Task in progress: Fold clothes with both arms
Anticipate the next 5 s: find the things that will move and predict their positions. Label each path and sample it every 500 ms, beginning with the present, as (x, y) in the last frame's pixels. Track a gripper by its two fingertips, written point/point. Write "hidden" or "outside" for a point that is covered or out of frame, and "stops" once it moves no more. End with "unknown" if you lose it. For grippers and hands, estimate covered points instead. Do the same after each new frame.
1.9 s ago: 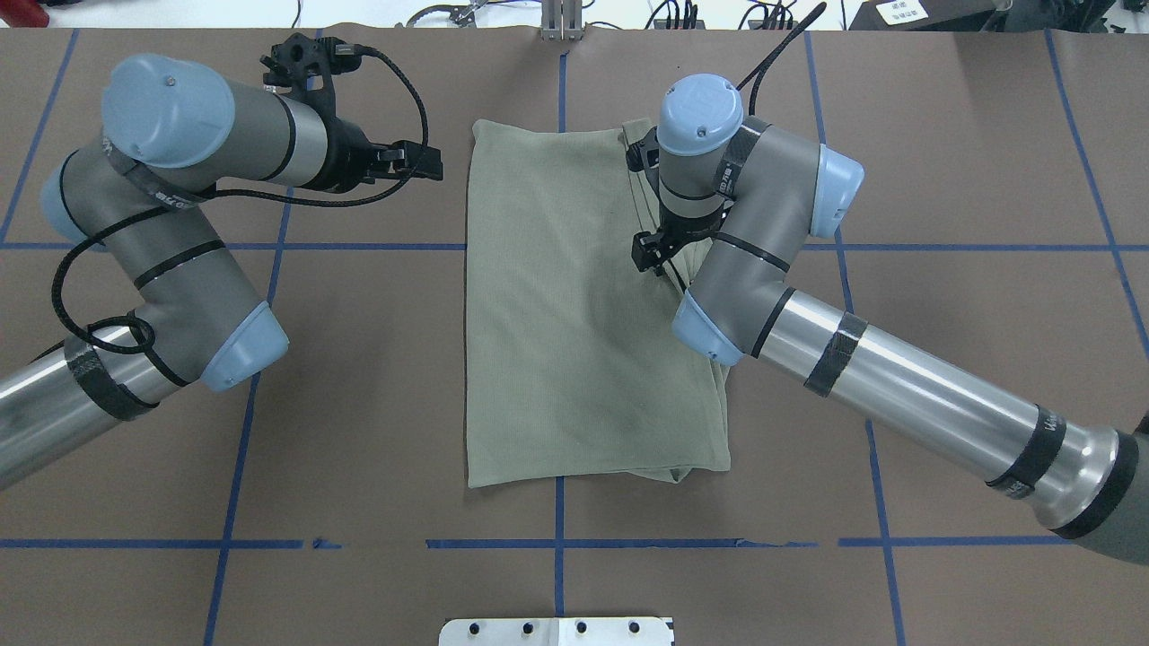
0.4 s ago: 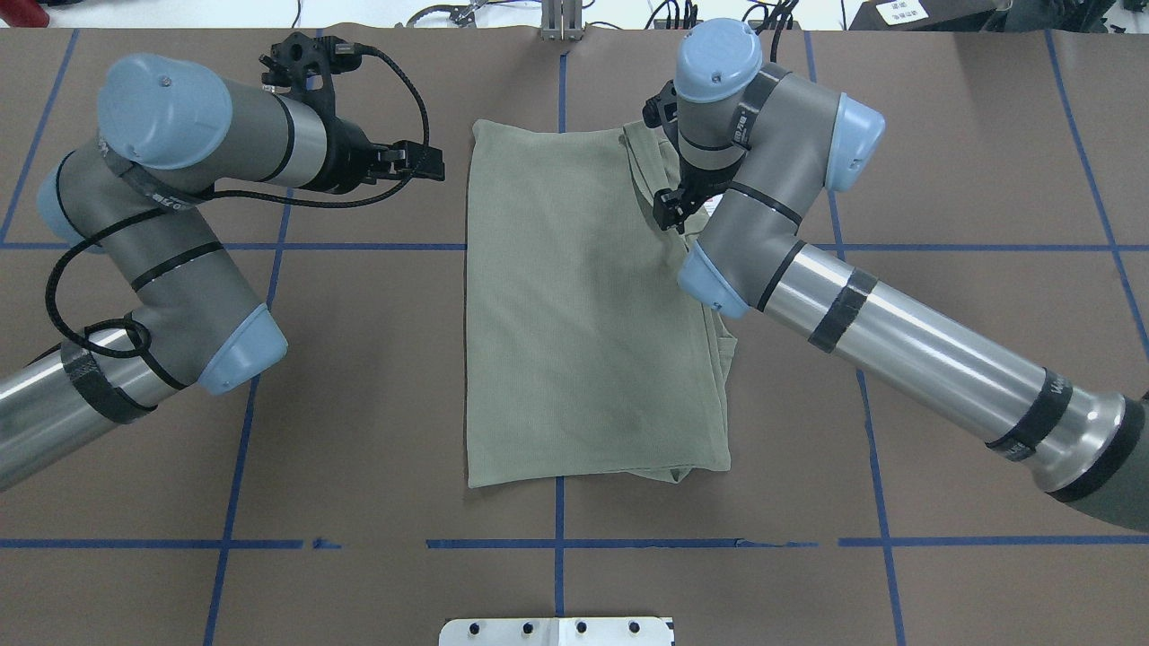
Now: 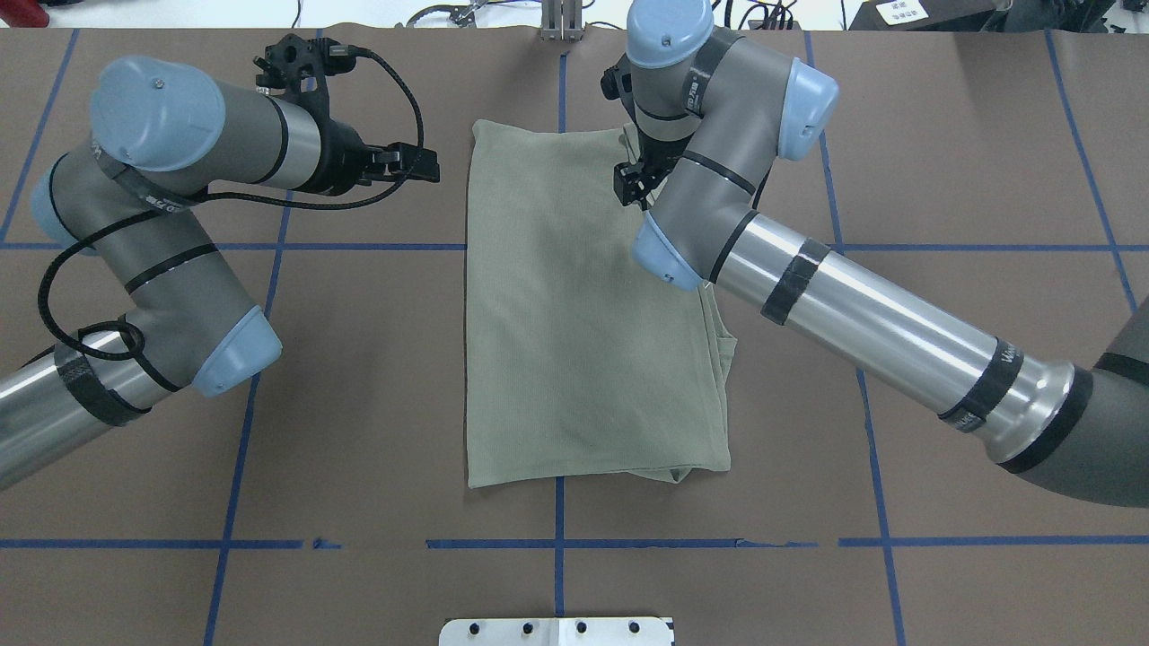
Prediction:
robot's left gripper: (372, 176)/(434, 173) (370, 177)/(433, 174) (371, 178)/(433, 175) (371, 178)/(433, 175) (371, 178)/(433, 175) (371, 179)/(434, 176) (370, 180)/(433, 177) (376, 193)/(437, 189) (399, 270)/(459, 252) (442, 385)/(502, 356) (455, 480)/(518, 447)
robot's right gripper: (639, 203)/(694, 174) (640, 210)/(694, 182) (642, 218)/(694, 189) (649, 220)/(701, 192) (669, 212)/(720, 183) (687, 209)/(738, 180) (689, 201)/(741, 172) (671, 190)/(725, 161) (699, 213)/(757, 185) (717, 230)/(778, 207) (715, 230)/(777, 208)

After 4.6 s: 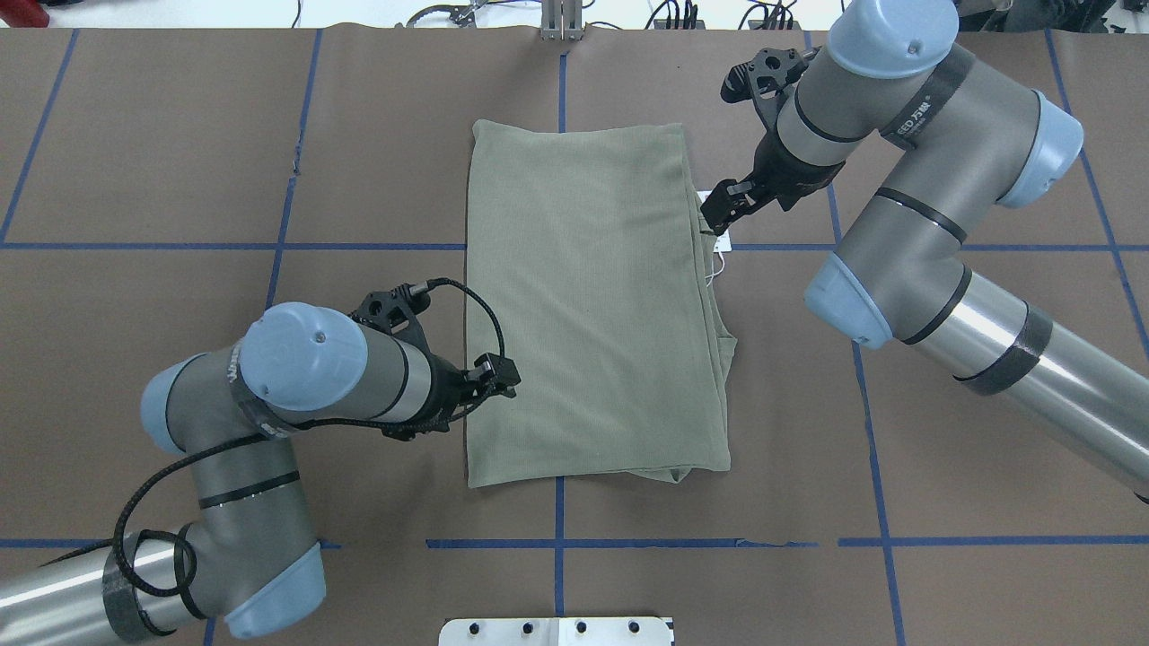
robot's left gripper: (449, 419)/(510, 389) (453, 485)/(516, 453) (450, 485)/(511, 454) (455, 485)/(509, 458) (469, 484)/(504, 467) (473, 480)/(498, 467) (483, 474)/(491, 470) (494, 478)/(496, 476) (496, 482)/(499, 481) (501, 493)/(504, 491) (502, 495)/(505, 493)
robot's right gripper: (716, 230)/(777, 207) (714, 230)/(776, 209) (715, 232)/(777, 211) (716, 233)/(778, 212) (716, 235)/(778, 214) (718, 237)/(780, 216) (722, 240)/(784, 219) (685, 283)/(752, 274) (651, 386)/(720, 405) (679, 445)/(746, 475) (662, 470)/(727, 502)

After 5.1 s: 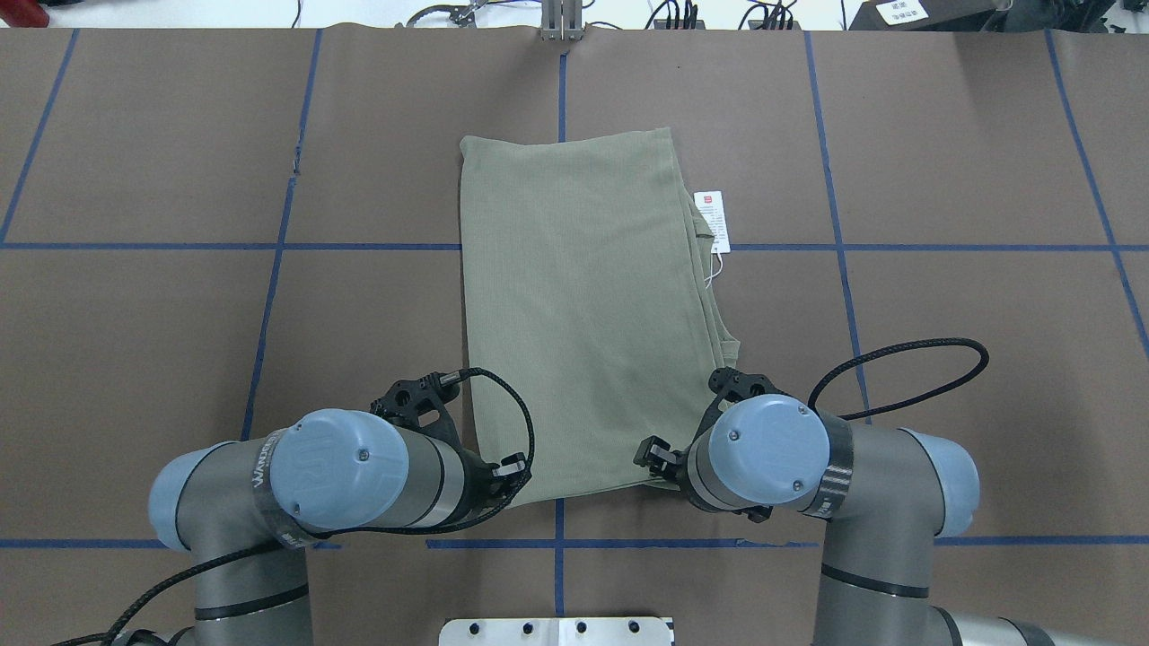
olive green garment: (592, 318) (592, 318) (592, 318) (592, 318) (592, 318) (592, 318) (592, 318) (592, 318) (592, 321) (591, 331) (584, 362)
robot's right gripper: (658, 470)/(724, 502) (646, 469)/(710, 501) (650, 468)/(714, 500) (652, 449)/(711, 490) (662, 440)/(715, 487) (666, 455)/(718, 504) (666, 456)/(718, 505) (666, 457)/(718, 506) (674, 469)/(703, 496) (678, 473)/(681, 475) (668, 470)/(669, 471)

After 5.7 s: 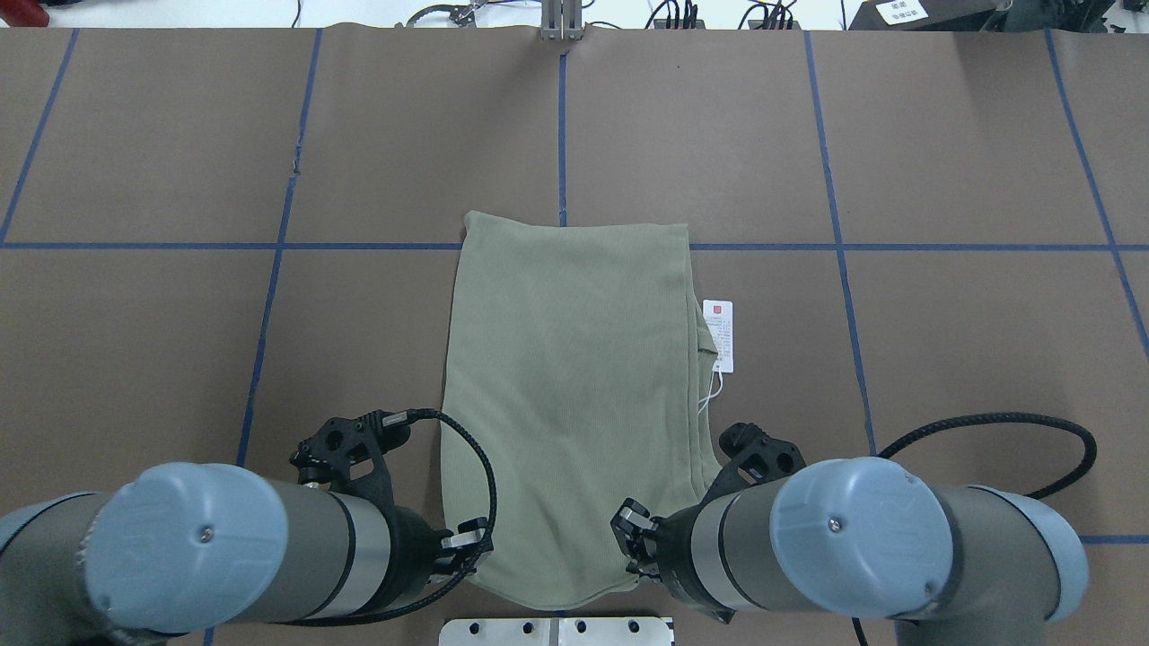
olive green garment: (574, 407) (574, 405) (573, 400) (574, 384) (575, 368) (576, 356) stops
robot's left gripper: (472, 555)/(475, 554) (455, 581)/(458, 580) (467, 493)/(471, 492) (475, 392)/(478, 391) (477, 328)/(480, 327) (480, 296)/(482, 295) (457, 249)/(491, 234) (408, 212)/(470, 186) (225, 135)/(293, 131) outside/(47, 158) outside
robot's right gripper: (635, 557)/(636, 559) (644, 583)/(646, 584) (651, 503)/(653, 505) (646, 388)/(647, 390) (643, 309)/(644, 310) (640, 287)/(642, 288) (641, 248)/(657, 267) (661, 187)/(708, 230) (807, 138)/(868, 160) (981, 137)/(1053, 131) (1041, 149)/(1117, 135)

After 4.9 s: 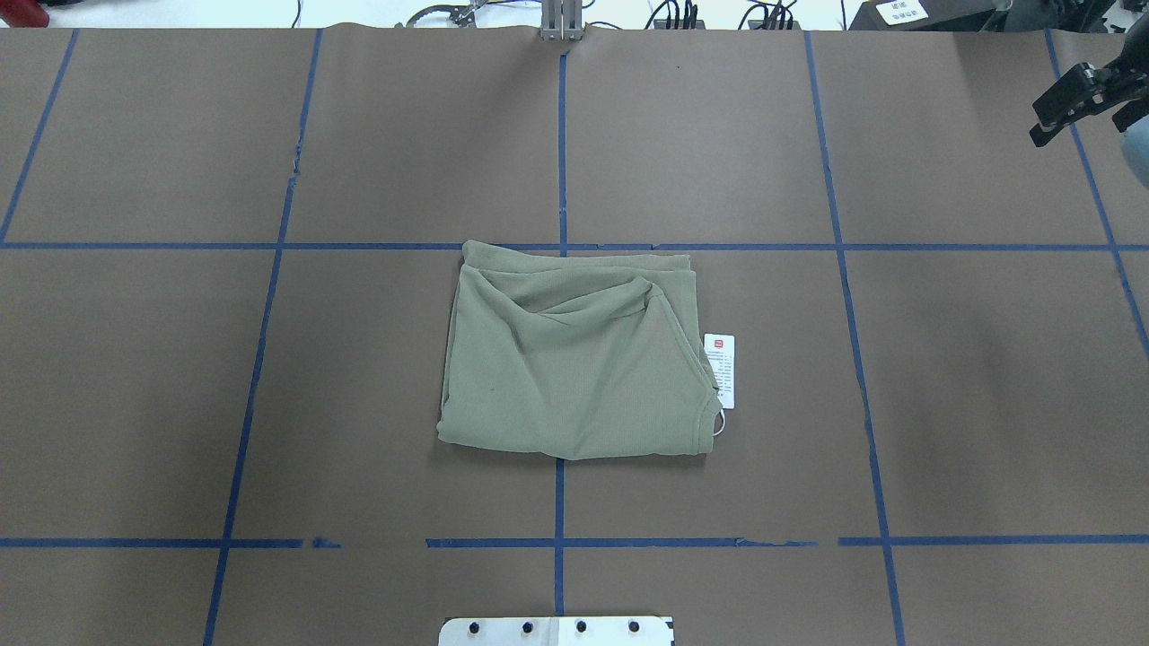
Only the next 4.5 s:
robot's right gripper: (1037, 145)/(1113, 132) (1069, 189)/(1145, 175) (1096, 204)/outside outside outside outside outside stops

